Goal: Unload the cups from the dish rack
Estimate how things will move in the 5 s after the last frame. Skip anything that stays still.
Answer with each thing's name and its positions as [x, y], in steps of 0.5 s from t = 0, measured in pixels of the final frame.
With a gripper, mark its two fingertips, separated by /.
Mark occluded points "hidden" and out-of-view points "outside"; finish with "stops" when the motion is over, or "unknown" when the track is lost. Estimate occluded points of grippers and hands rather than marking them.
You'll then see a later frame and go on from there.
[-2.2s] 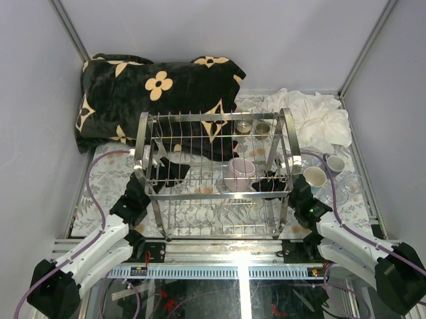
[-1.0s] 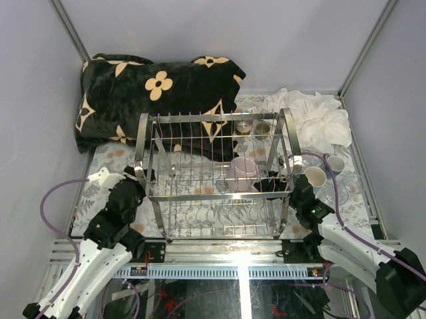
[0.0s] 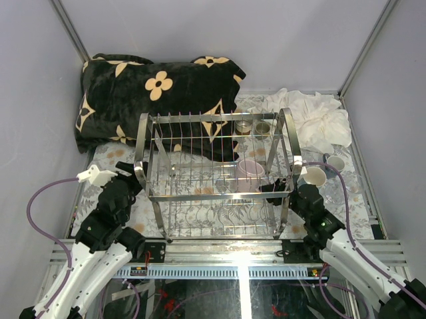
pink mug: [250, 177] [251, 176] [251, 176] [252, 175] [250, 173] [249, 172] [252, 170] [253, 169] [252, 170] [250, 173] [249, 175]
right gripper: [260, 188]/[263, 184] [261, 188]/[264, 184] [261, 188]/[265, 184] [262, 187]/[266, 183] [261, 184]/[264, 180] [261, 182]/[264, 179] [264, 181]/[267, 177] [264, 180]/[267, 177] [262, 182]/[265, 178] [260, 184]/[263, 181] [257, 187]/[260, 183]

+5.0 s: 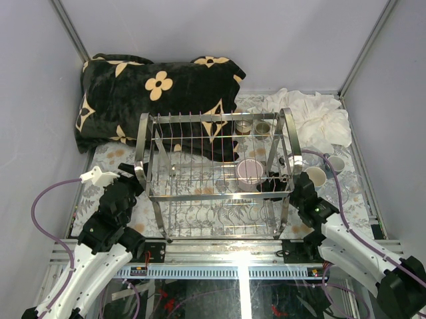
pink mug: [249, 175] [247, 173] [246, 171] [247, 169] [248, 168] [249, 169] [248, 168] [247, 168] [243, 169] stops
right gripper: [256, 187]/[260, 183] [253, 185]/[256, 181] [251, 184]/[254, 181] [251, 184]/[255, 181] [252, 185]/[256, 182] [252, 186]/[256, 182] [251, 186]/[254, 182] [250, 185]/[254, 181] stops

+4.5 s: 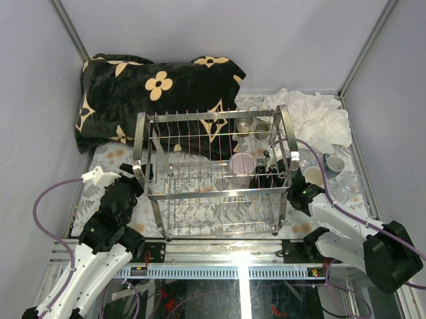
pink mug: [242, 169] [240, 168] [241, 167] [241, 166] [242, 165] [245, 169] [253, 173] [260, 174] [265, 175] [270, 175] [275, 173]
right gripper: [248, 185]/[252, 181] [248, 183]/[251, 179] [246, 182]/[250, 178] [245, 181]/[248, 177] [244, 179]/[247, 176] [249, 183]/[253, 179] [257, 187]/[261, 183] [262, 189]/[266, 186] [267, 191]/[270, 187] [275, 191]/[279, 187] [282, 190]/[286, 186]

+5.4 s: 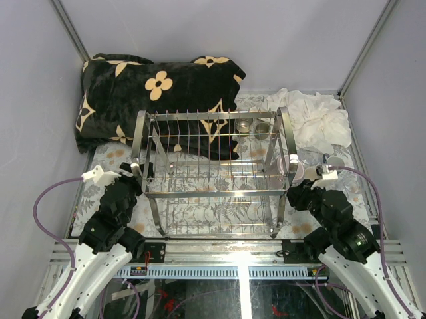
pink mug: [284, 173] [305, 159] [315, 140] [312, 117] [294, 95] [268, 87] [245, 84] [229, 92] [221, 96] [213, 99] [208, 102]
left gripper: [123, 163]/[152, 163] [124, 163]/[152, 163] [124, 163]/[152, 163] [119, 161]/[148, 161] [105, 158]/[135, 154] [84, 153]/[115, 143] [88, 139]/[110, 127] [129, 122]/[140, 125] [168, 115]/[175, 125] [185, 113]/[193, 123] [193, 112]/[207, 121]
right gripper: [287, 191]/[291, 187] [297, 177]/[302, 174] [307, 159]/[313, 157] [306, 138]/[311, 135] [289, 117]/[295, 114] [268, 109]/[272, 105] [248, 109]/[253, 104] [235, 116]/[239, 111] [228, 119]/[232, 115] [221, 122]/[226, 117] [217, 124]/[221, 120]

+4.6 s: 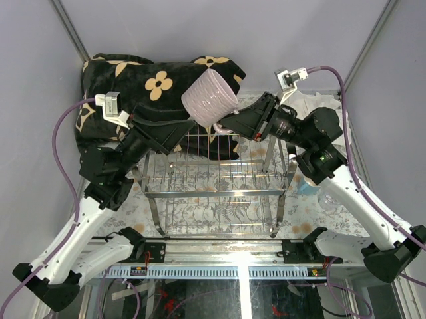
pink mug: [210, 100] [208, 102] [204, 108] [181, 107] [152, 107] [126, 108] [118, 118] [110, 127] [104, 134] hidden hidden
left gripper: [188, 113]/[196, 122] [194, 112]/[212, 121] [200, 116]/[214, 119] [179, 114]/[193, 115] [152, 111]/[166, 110] [128, 110]/[142, 108] [122, 118]/[135, 115] [115, 125]/[127, 122] [113, 133]/[123, 130] [116, 143]/[125, 142] [120, 153]/[128, 154]
right gripper: [219, 122]/[224, 118] [216, 125]/[220, 120] [214, 130]/[219, 126] [219, 133]/[224, 124] [227, 135]/[230, 123] [234, 137]/[236, 123] [241, 140]/[245, 124] [248, 144]/[253, 125] [253, 147]/[259, 127] [254, 148]/[262, 128] [256, 149]/[264, 129]

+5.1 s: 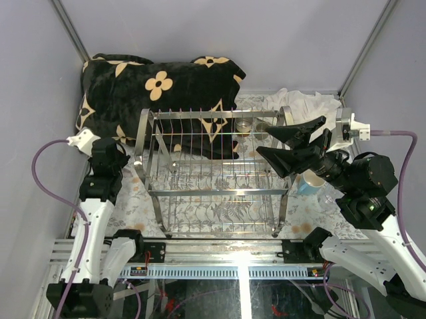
pink mug: hidden [117, 171] [122, 178] stops
left gripper: [121, 155]/[128, 157] [121, 163]/[127, 165] [123, 169]/[129, 172] [124, 171]/[130, 174] [120, 159]/[132, 167] [110, 142]/[132, 154] [98, 131]/[129, 137] [97, 130]/[131, 133] [100, 129]/[134, 132] stops
right gripper: [256, 149]/[265, 129] [256, 148]/[266, 128] [257, 147]/[267, 128] [258, 147]/[268, 128] [258, 147]/[268, 128] [253, 146]/[265, 127] [242, 144]/[258, 124] [246, 137]/[264, 119] [270, 125]/[294, 115] [289, 124]/[317, 123] [307, 131]/[329, 131]

